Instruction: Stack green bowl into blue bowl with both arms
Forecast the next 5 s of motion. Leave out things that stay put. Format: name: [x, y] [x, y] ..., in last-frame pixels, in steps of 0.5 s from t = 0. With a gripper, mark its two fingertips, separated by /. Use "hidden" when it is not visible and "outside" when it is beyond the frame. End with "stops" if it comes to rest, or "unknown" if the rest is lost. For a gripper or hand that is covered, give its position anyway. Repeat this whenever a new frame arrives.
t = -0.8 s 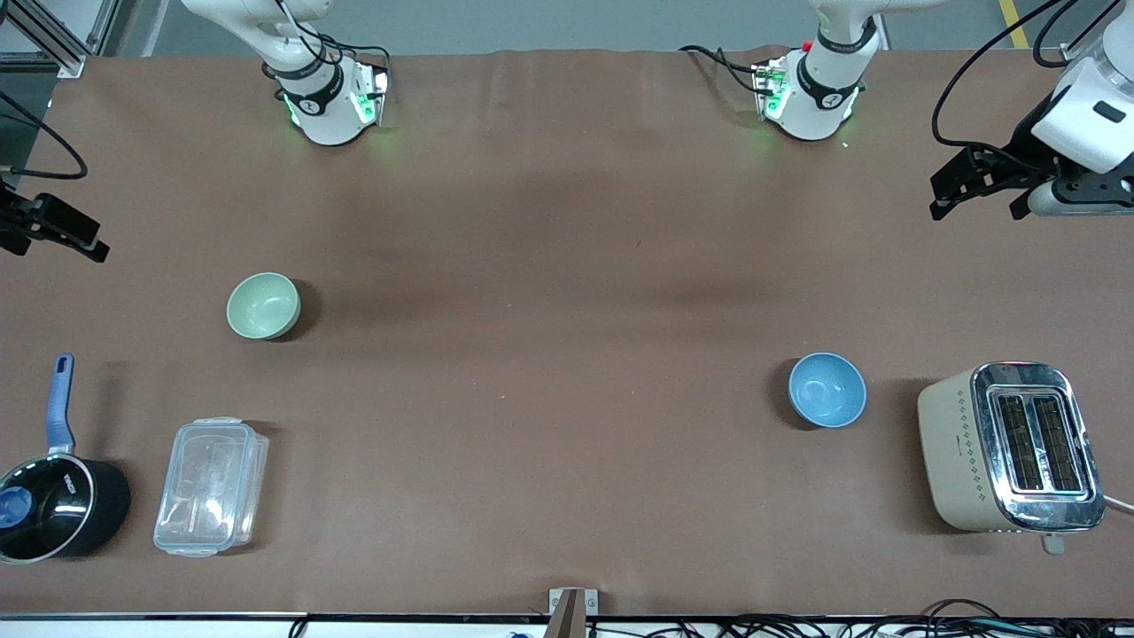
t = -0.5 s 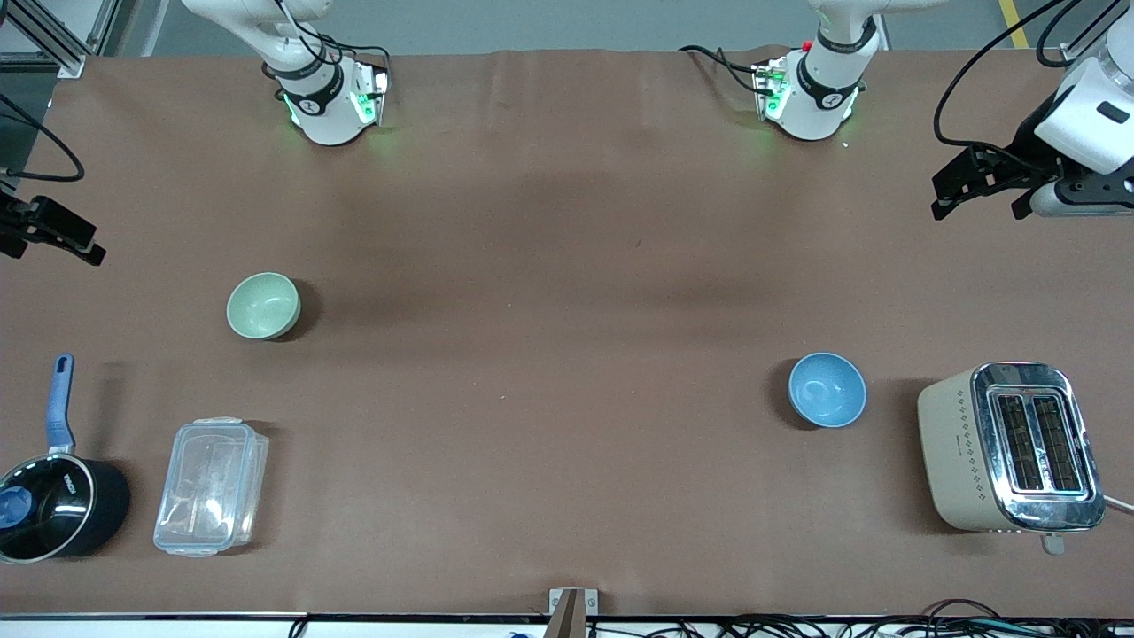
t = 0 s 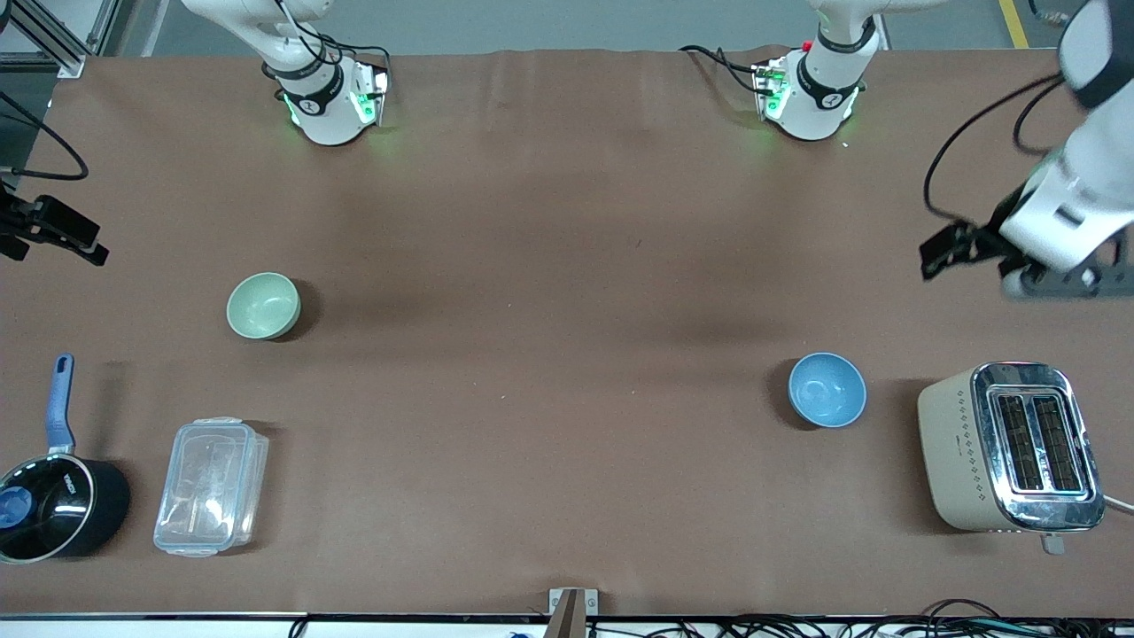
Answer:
blue bowl: [827, 390] [827, 390] [827, 390] [813, 400] [748, 398] [644, 370] [557, 339] [548, 341] stops
green bowl: [264, 307] [264, 307] [264, 307] [264, 307] [264, 307] [264, 307] [264, 307] [254, 311] [291, 312] [389, 308] [474, 310]
robot's left gripper: [928, 271]/[999, 270] [857, 376]/[911, 375] [835, 404]/[874, 403] [843, 405]/[854, 405] [779, 399]/[782, 399] [650, 357]/[653, 357] [586, 332]/[588, 332] [570, 336]/[576, 335] [620, 384]/[661, 370] [800, 364]/[865, 347] [920, 290]/[996, 287]
robot's right gripper: [27, 254]/[101, 259] [10, 252]/[87, 255] [32, 250]/[106, 252] [74, 277]/[129, 284] [158, 305]/[201, 309] [211, 312]/[241, 309] [238, 316]/[250, 313] [240, 315]/[241, 315] [261, 315]/[262, 315] [361, 315]/[363, 315] [454, 310]/[456, 310]

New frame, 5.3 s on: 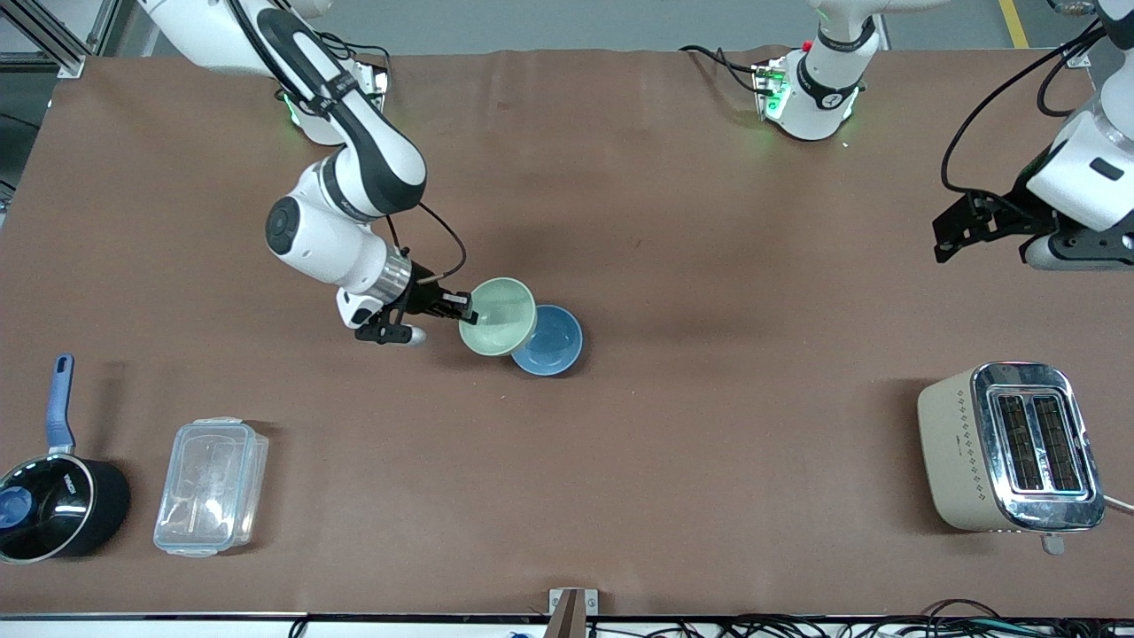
green bowl: [498, 317] [518, 323] [541, 321] [544, 325] [544, 332] stops
robot's left gripper: [940, 258]/[1018, 258] [955, 228]/[1033, 230] [950, 219]/[1029, 222] [943, 215]/[1019, 218] stops
robot's right gripper: [472, 319]/[474, 319] [489, 328]/[490, 327] [510, 325]/[512, 325] [514, 329]/[516, 329] [513, 337]/[515, 337] [508, 341]/[518, 342] [477, 327]/[520, 335] [298, 323]/[352, 337] [135, 303]/[199, 309] [25, 232]/[103, 235] [24, 233]/[104, 237]

